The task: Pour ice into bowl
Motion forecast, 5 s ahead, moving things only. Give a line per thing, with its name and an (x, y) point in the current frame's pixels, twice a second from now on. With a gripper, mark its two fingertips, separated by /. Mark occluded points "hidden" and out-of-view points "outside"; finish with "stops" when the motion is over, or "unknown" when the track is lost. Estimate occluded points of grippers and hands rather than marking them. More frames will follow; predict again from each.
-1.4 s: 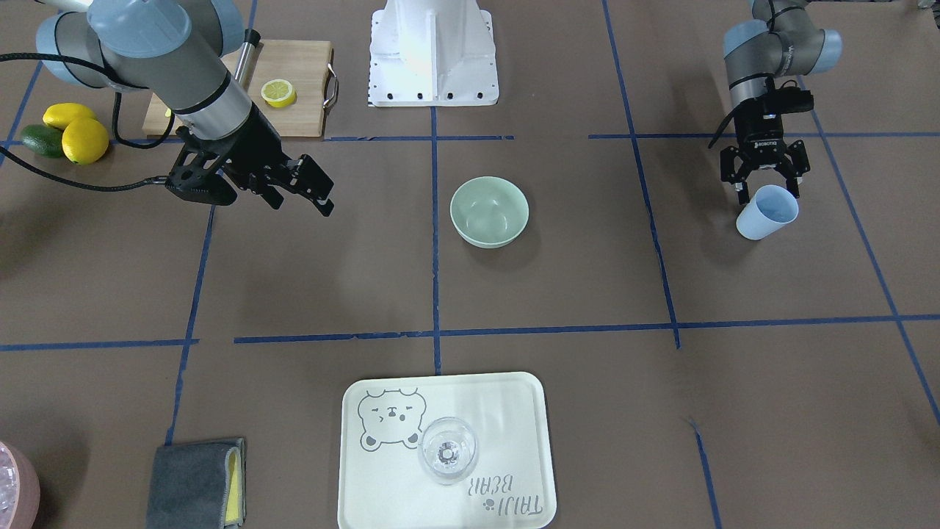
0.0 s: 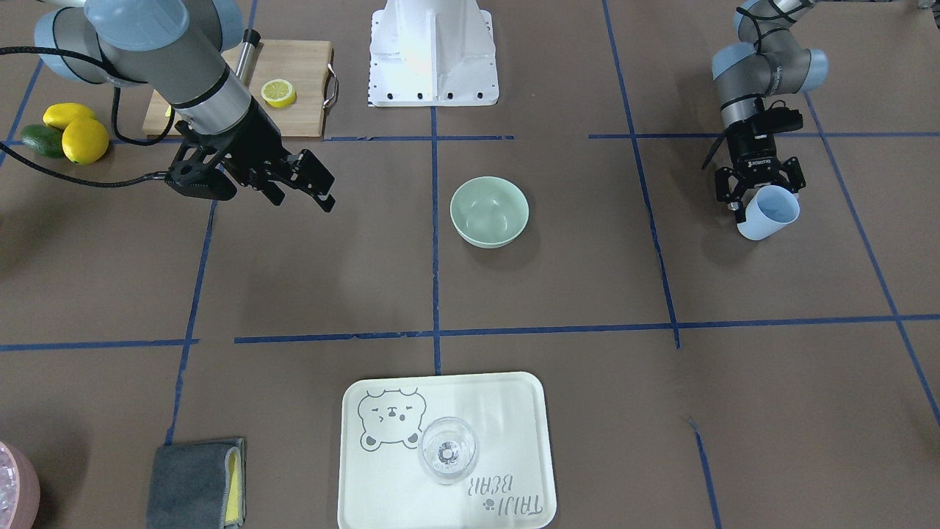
light blue cup: (767, 213) (770, 214) (772, 215) (771, 209) (760, 196) (700, 187) (643, 182) (587, 181) (532, 181) stops
ice cubes: hidden hidden hidden hidden (763, 202) (701, 192) (665, 187) hidden hidden hidden hidden
robot's left gripper: (790, 216)/(744, 223) (784, 227)/(739, 234) (789, 232)/(747, 240) (785, 234)/(752, 239) (772, 223)/(735, 222) (704, 223)/(663, 220) (668, 204)/(626, 210) (580, 201)/(546, 209) (545, 200)/(528, 212) (532, 202)/(534, 215) (526, 197)/(540, 210)
robot's right gripper: (330, 207)/(284, 202) (331, 207)/(284, 201) (332, 205)/(285, 200) (334, 205)/(288, 200) (334, 205)/(288, 200) (323, 211)/(276, 206) (308, 216)/(261, 209) (298, 218)/(252, 210) (296, 219)/(251, 211) (292, 221)/(247, 213) (285, 223)/(240, 215)

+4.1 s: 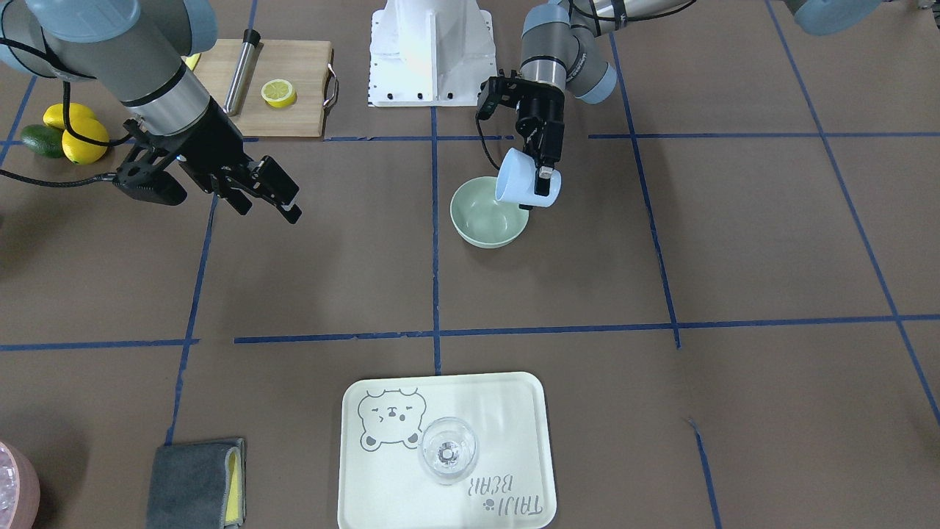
light blue cup: (526, 181) (526, 181) (527, 181) (532, 178) (558, 167) (582, 156) (600, 147) (642, 142) (701, 141) (761, 140) (775, 143)
robot's left gripper: (543, 200)/(529, 212) (531, 202)/(535, 214) (526, 196)/(541, 209) (526, 194)/(544, 207) (556, 181)/(560, 200) (606, 175)/(579, 193) (629, 172)/(587, 182) (661, 173)/(618, 180) (732, 171)/(691, 184) (798, 160)/(756, 176) (822, 155)/(775, 168)

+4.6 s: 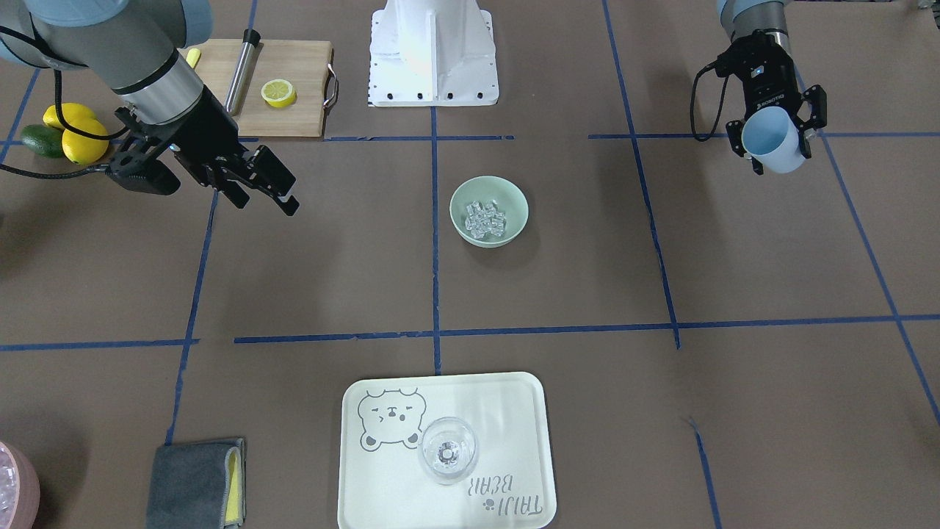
light blue cup: (774, 140) (776, 143) (778, 147) (780, 151) (777, 156) (775, 160) (780, 162) (772, 164) (753, 170) (735, 179) (713, 179)
robot's left gripper: (805, 158)/(762, 174) (825, 155)/(779, 168) (828, 157)/(782, 173) (818, 168)/(771, 187) (803, 174)/(754, 191) (805, 179)/(757, 195) (818, 178)/(772, 198) (814, 176)/(772, 198) (782, 181)/(748, 202) (760, 190)/(736, 210) (740, 193)/(718, 211)

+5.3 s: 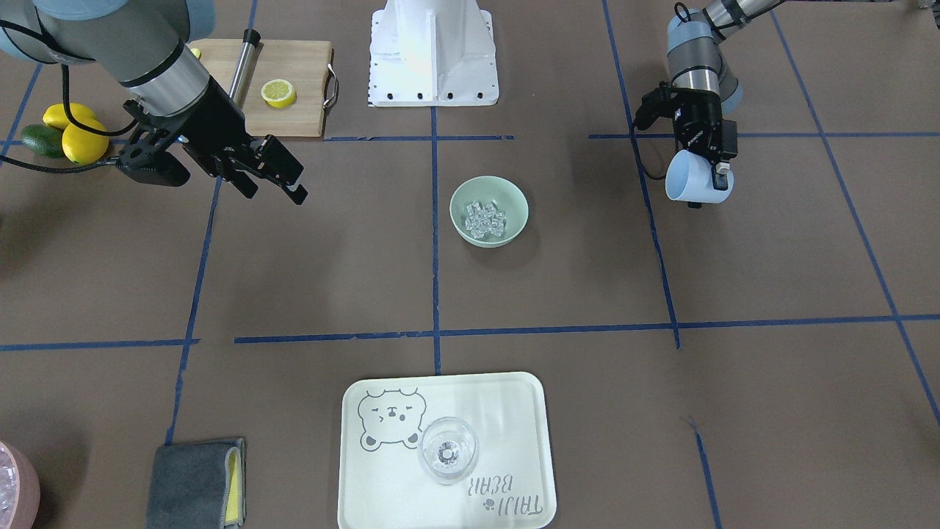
light blue cup: (699, 179) (690, 165) (680, 151) (676, 145) (676, 146) (676, 147) (676, 147) (676, 147) (700, 155) (724, 162) (736, 166)
robot's left gripper: (721, 192)/(698, 208) (706, 183)/(674, 195) (701, 167)/(664, 175) (696, 166)/(661, 176) (697, 165)/(663, 174) (700, 166)/(666, 176) (700, 166)/(666, 176) (701, 165)/(665, 175) (707, 159)/(659, 174) stops
robot's right gripper: (302, 200)/(257, 195) (301, 197)/(255, 191) (299, 196)/(253, 191) (298, 195)/(253, 190) (298, 190)/(253, 186) (295, 190)/(250, 185) (291, 195)/(246, 190) (279, 203)/(234, 197) (252, 218)/(205, 213) (188, 231)/(137, 226) (65, 242)/(5, 239)

